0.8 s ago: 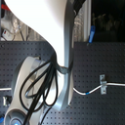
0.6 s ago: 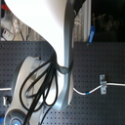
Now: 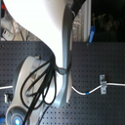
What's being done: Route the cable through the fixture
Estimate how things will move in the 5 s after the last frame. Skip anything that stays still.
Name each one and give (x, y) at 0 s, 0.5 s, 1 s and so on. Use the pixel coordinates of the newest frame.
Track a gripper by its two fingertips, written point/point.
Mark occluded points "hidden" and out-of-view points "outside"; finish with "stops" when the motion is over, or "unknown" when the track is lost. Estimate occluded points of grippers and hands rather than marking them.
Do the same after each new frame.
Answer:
robot gripper: (38, 87)/(40, 83) (36, 81)/(38, 78) (32, 77)/(34, 73) (31, 76)/(33, 73) (30, 76)/(32, 73) (30, 76)/(32, 73) (30, 77)/(32, 73) (30, 77)/(32, 74) (30, 78)/(32, 74) (30, 78)/(32, 74) (29, 79)/(31, 75)

